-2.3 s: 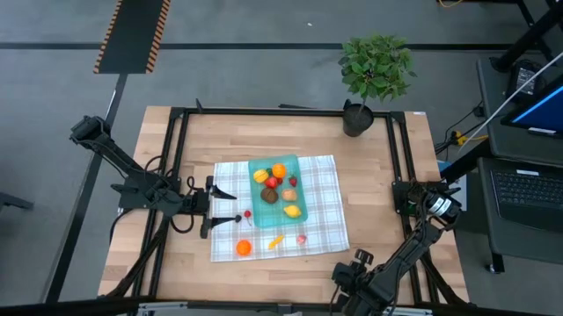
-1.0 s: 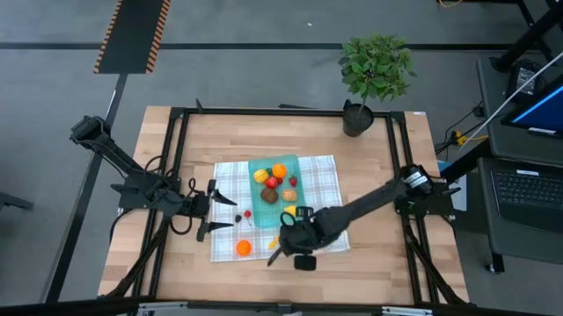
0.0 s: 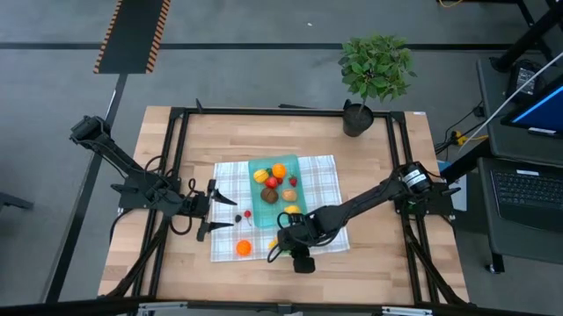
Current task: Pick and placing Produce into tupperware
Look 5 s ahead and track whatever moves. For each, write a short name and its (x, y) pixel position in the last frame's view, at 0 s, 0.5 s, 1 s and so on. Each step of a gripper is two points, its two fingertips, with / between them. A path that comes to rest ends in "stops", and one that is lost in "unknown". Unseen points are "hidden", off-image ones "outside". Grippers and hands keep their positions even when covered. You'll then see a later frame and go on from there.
green toy cucumber: hidden hidden (303, 216) (306, 211) (302, 205) (290, 200) (285, 208) (279, 216) (275, 220) stops
robot's left gripper: (237, 205)/(234, 224) (237, 205)/(234, 224) (237, 205)/(234, 224) (239, 199)/(237, 217) (240, 193)/(240, 211) (240, 193)/(240, 212) (240, 194)/(239, 213) (240, 194)/(239, 213) (240, 194)/(239, 213) (239, 195)/(239, 213) (234, 202)/(232, 219)
robot's right gripper: (291, 254)/(290, 246) (291, 243)/(290, 234) (297, 228)/(296, 219) (303, 217)/(302, 209) (300, 210)/(300, 202) (287, 201)/(287, 193) (283, 210)/(283, 202) (281, 217)/(281, 210) (281, 219)/(281, 208) (289, 209)/(289, 196) (302, 222)/(300, 208)

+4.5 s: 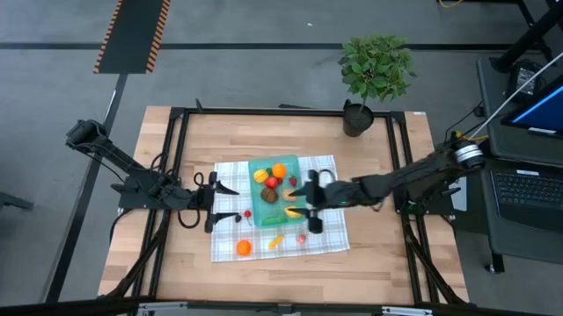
robot's left gripper: (239, 195)/(239, 213) (234, 202)/(232, 219) (229, 204)/(229, 220) (229, 205)/(230, 220) (235, 205)/(235, 222) (238, 206)/(239, 222) (240, 209)/(241, 224) (240, 212)/(240, 224) stops
robot's right gripper: (289, 209)/(289, 196) (302, 222)/(300, 208) stops

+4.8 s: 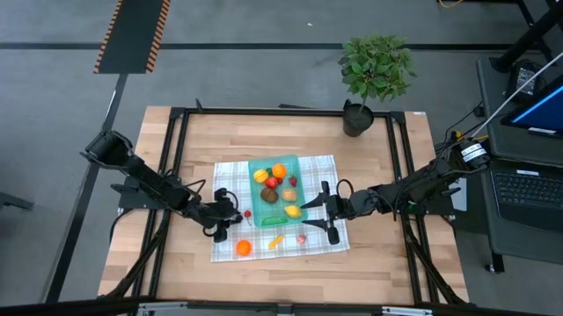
robot's left gripper: (241, 214)/(241, 221) (241, 215)/(241, 220) (242, 216)/(242, 220) (240, 213)/(240, 218) (235, 208)/(235, 208) (235, 205)/(234, 209) (234, 202)/(233, 212) (230, 205)/(227, 223) (231, 209)/(229, 226) (233, 210)/(235, 227) (225, 208)/(235, 222)
robot's right gripper: (302, 222)/(300, 209) (302, 222)/(300, 209) (302, 222)/(301, 209) (302, 222)/(300, 209) (307, 218)/(305, 204) (313, 215)/(312, 202) stops

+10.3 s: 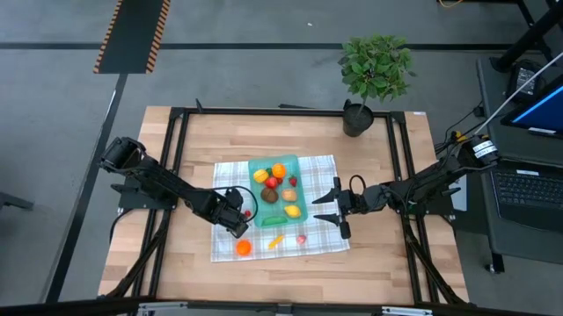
dark toy blackberry: hidden hidden hidden hidden hidden (239, 211) (239, 214) (242, 207) (247, 195) (252, 191) (257, 194)
robot's left gripper: (231, 213)/(237, 219) (232, 215)/(235, 218) (233, 217)/(235, 220) (238, 214)/(240, 218) (246, 206)/(247, 211) (240, 207)/(241, 212) (241, 213)/(241, 218) (245, 208)/(244, 213) (249, 191)/(249, 196) (259, 188)/(258, 192) (266, 193)/(265, 197)

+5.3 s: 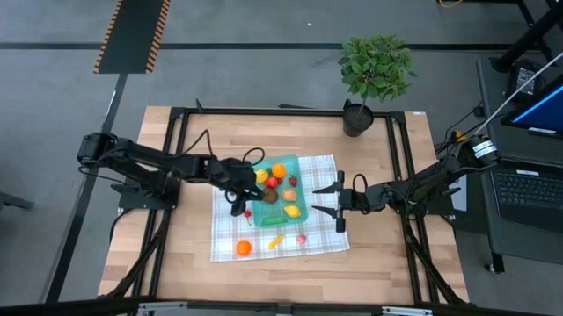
dark toy blackberry: (259, 196) (261, 202) (263, 209) (265, 215) stops
robot's left gripper: (262, 194)/(261, 198) (261, 195)/(261, 199) (262, 199)/(262, 204) (263, 196)/(262, 204) (260, 200)/(258, 208) (237, 210)/(236, 217) (225, 202)/(223, 207) (222, 209)/(220, 212) (221, 211)/(220, 214) stops
robot's right gripper: (312, 206)/(312, 193) (312, 207)/(312, 193) (312, 207)/(312, 194) (312, 207)/(313, 194) (310, 206)/(310, 193) (310, 209)/(310, 196) (310, 209)/(310, 196) (308, 222)/(307, 208) (313, 230)/(312, 216) (308, 245)/(307, 232) (304, 248)/(303, 236)

